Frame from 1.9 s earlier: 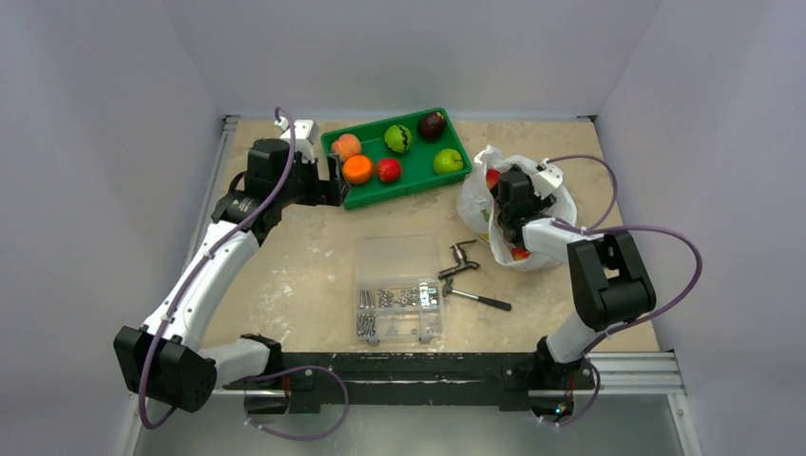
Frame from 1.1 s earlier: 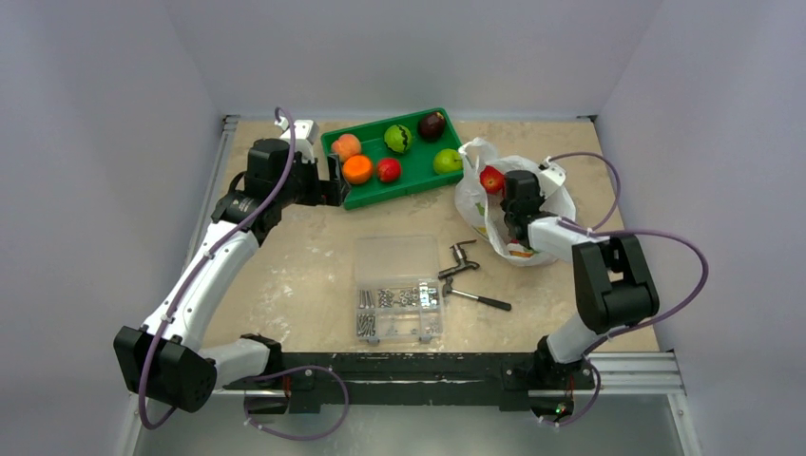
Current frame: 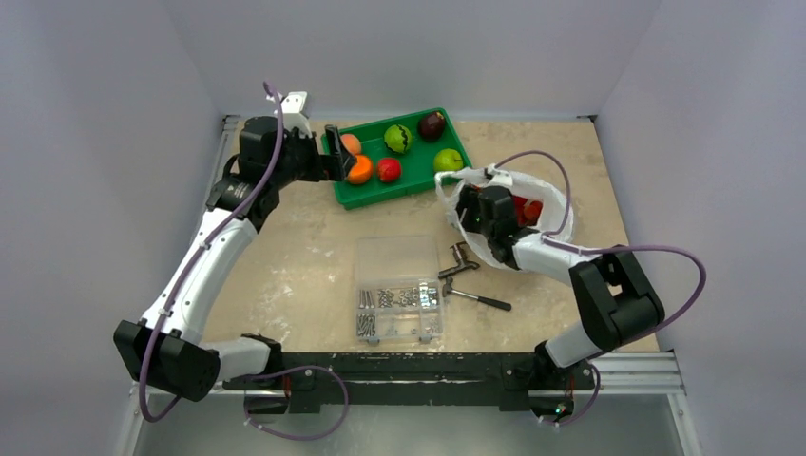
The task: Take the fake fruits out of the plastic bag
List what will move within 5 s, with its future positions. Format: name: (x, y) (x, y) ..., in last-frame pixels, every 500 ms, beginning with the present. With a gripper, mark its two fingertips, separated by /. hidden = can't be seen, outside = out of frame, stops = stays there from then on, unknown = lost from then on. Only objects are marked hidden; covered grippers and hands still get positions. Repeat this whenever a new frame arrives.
white plastic bag: (510, 218) (509, 218) (512, 211) (512, 205) (505, 192) (503, 184) (505, 198) (508, 221) (506, 230) (502, 236) (506, 238)
bunch of small red fruits: (526, 210) (524, 213) (525, 208) (524, 200) (516, 186) hidden hidden (501, 203) (507, 221) (515, 241) (518, 244)
red and yellow apple: hidden hidden hidden (519, 245) (510, 229) (505, 226) hidden hidden hidden hidden hidden
red-orange round fruit: hidden hidden hidden (489, 175) hidden (487, 164) (485, 172) (482, 184) stops
robot's left gripper: (319, 158)/(354, 159) (326, 168)/(360, 170) (327, 169)/(360, 170) (329, 172)/(362, 173) (331, 172)/(363, 173) (332, 173)/(364, 174) (370, 183)/(399, 187) (446, 223)/(479, 230) (447, 206)/(447, 206) (437, 238)/(437, 238) (454, 237)/(454, 237)
robot's right gripper: (451, 210)/(470, 214) (456, 207)/(480, 213) (468, 186)/(494, 201) (472, 178)/(496, 195) (464, 161)/(488, 178) (486, 176)/(488, 177) (480, 211)/(485, 213) (478, 259)/(486, 264) (502, 241)/(511, 248) (521, 276)/(525, 282) (514, 230)/(528, 241)

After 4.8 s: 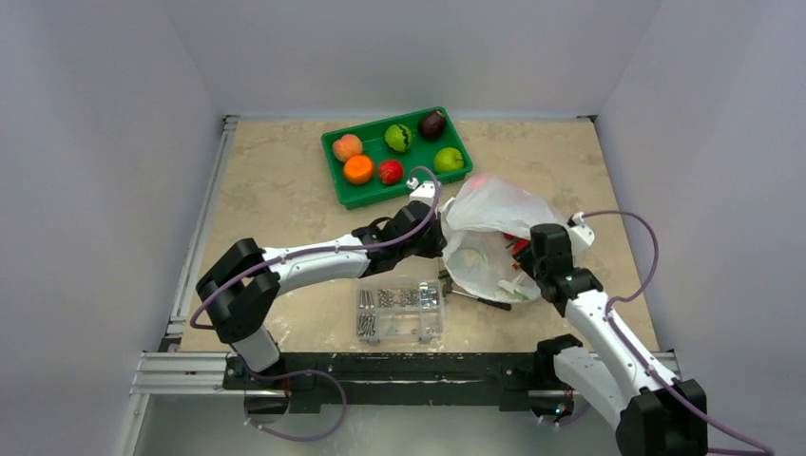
bunch of small red fruits: (518, 244) hidden hidden hidden hidden hidden (508, 231) (505, 226) (502, 224) (499, 217) (497, 206)
red and yellow apple: hidden hidden hidden (537, 276) (536, 276) (535, 277) (533, 276) (529, 272) (524, 270) (514, 266) (505, 260)
robot's left gripper: (445, 242)/(445, 242) (460, 233)/(460, 233) (462, 236)/(462, 236) (462, 238)/(462, 238) (464, 237)/(464, 237) (466, 239)/(466, 239) (467, 240)/(467, 240) (468, 241)/(468, 241) (465, 234)/(465, 234) (480, 219)/(480, 219) (457, 221)/(457, 221)
robot's right gripper: (521, 251)/(529, 260) (502, 233)/(517, 241) (520, 227)/(547, 247) (515, 246)/(533, 258) (511, 223)/(517, 226) (506, 237)/(519, 246) (514, 237)/(529, 248) (513, 249)/(515, 250) (507, 238)/(507, 238) (492, 246)/(492, 246) (494, 226)/(494, 226)

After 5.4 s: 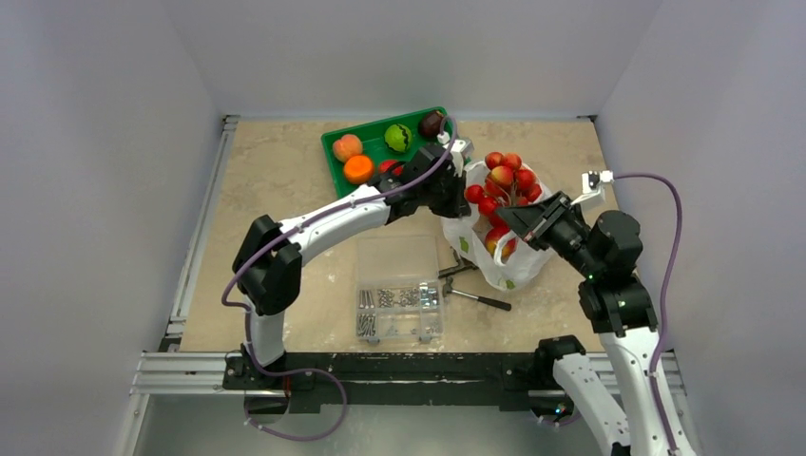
bunch of small red fruits: (502, 186) (489, 166) (542, 139) (530, 136) (463, 108) (433, 118) (417, 147) stops
small green striped watermelon: (398, 139) (398, 139) (398, 139) (398, 139) (398, 139) (398, 139) (392, 137) (381, 137) stops
robot's left gripper: (470, 212)/(470, 212) (476, 209)/(476, 209) (456, 209)/(476, 212) (428, 204)/(455, 214) (354, 163)/(390, 182) (318, 171)/(358, 186) (309, 165)/(350, 179) (340, 172)/(376, 193) (405, 200)/(427, 223) (426, 225)/(426, 225) (430, 230)/(430, 230)
robot's right gripper: (499, 209)/(499, 209) (483, 198)/(483, 198) (519, 175)/(520, 175) (518, 168)/(518, 169) (470, 132)/(470, 132) (428, 126)/(428, 126) (420, 155)/(423, 155) (419, 150)/(430, 149) (471, 159)/(490, 160) (469, 241)/(483, 239) (460, 244)/(473, 245)

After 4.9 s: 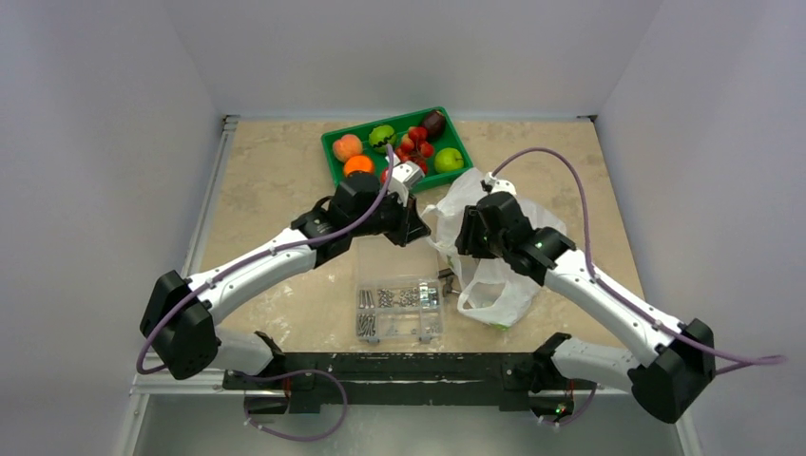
red and yellow apple: hidden (492, 251) (491, 254) (491, 254) (490, 244) (488, 233) (477, 205) (447, 156) (413, 137) (381, 153) (378, 159)
robot's left gripper: (429, 230)/(429, 230) (431, 232)/(431, 232) (433, 232)/(433, 232) (434, 234)/(434, 234) (435, 236)/(435, 236) (435, 233)/(435, 233) (429, 228)/(440, 236) (389, 188)/(420, 207) (322, 167)/(362, 173) stops
robot's right gripper: (457, 242)/(470, 243) (507, 251)/(523, 261) (483, 242)/(500, 248) (480, 242)/(501, 248) (482, 246)/(509, 252) (485, 238)/(504, 243) (486, 204)/(506, 209) (461, 150)/(481, 155) (393, 130)/(412, 134) (371, 151)/(389, 152) (366, 159)/(394, 158)

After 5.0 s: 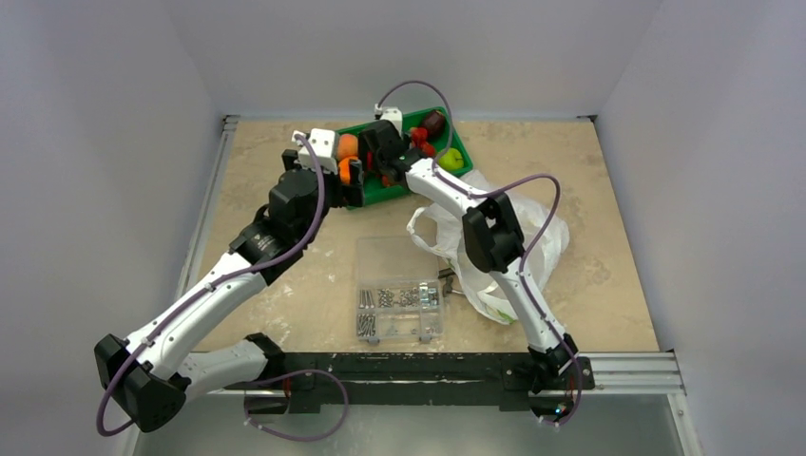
white plastic bag: (494, 248) (492, 249) (491, 248) (495, 247) (501, 243) (509, 238) (507, 235) (506, 232) (504, 227) (502, 222) (500, 217)
red pomegranate: hidden hidden hidden hidden hidden (511, 221) (510, 219) (509, 217) (506, 212) (503, 206) (501, 200)
red-orange round fruit: hidden hidden hidden hidden hidden (483, 219) (482, 217) (481, 215) (478, 212) (476, 208) (475, 204)
robot's left gripper: (321, 166)/(360, 172) (372, 181)/(402, 196) (417, 210)/(434, 223) (435, 234)/(435, 234) stops
robot's right gripper: (366, 159)/(394, 158) (397, 137)/(431, 139) (469, 202)/(494, 204) (475, 259)/(492, 262) (505, 244)/(520, 253) (528, 241)/(541, 252) (501, 219)/(518, 233) (503, 212)/(516, 234) (505, 208)/(516, 233) (500, 192)/(510, 217) (502, 193)/(509, 208)

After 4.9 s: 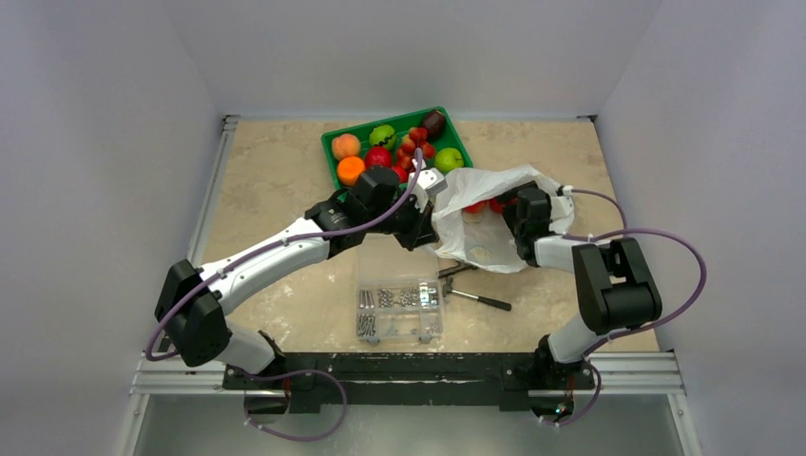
white plastic bag: (500, 218) (502, 221) (507, 230) (507, 236) stops
red pomegranate: (500, 202) (505, 203) (525, 215) (511, 227) (486, 239) (494, 247) (495, 249) (494, 251) (495, 250) (504, 239) (511, 231)
robot's left gripper: (438, 238)/(438, 238) (438, 239)/(438, 239) (440, 248)/(440, 248) (441, 249)/(441, 249) (439, 249)/(439, 249) (437, 244)/(440, 247) (437, 245)/(438, 246) (438, 245)/(438, 246) (438, 246)/(438, 246) (434, 241)/(441, 249) (396, 202)/(421, 223)
robot's right gripper: (501, 193)/(510, 211) (505, 197)/(512, 209) (525, 207)/(532, 219) (505, 229)/(515, 238) (491, 236)/(501, 240) (531, 212)/(531, 212) (512, 239)/(512, 239) (489, 239)/(513, 254) (484, 244)/(506, 257) (495, 228)/(514, 239) (508, 204)/(526, 214)

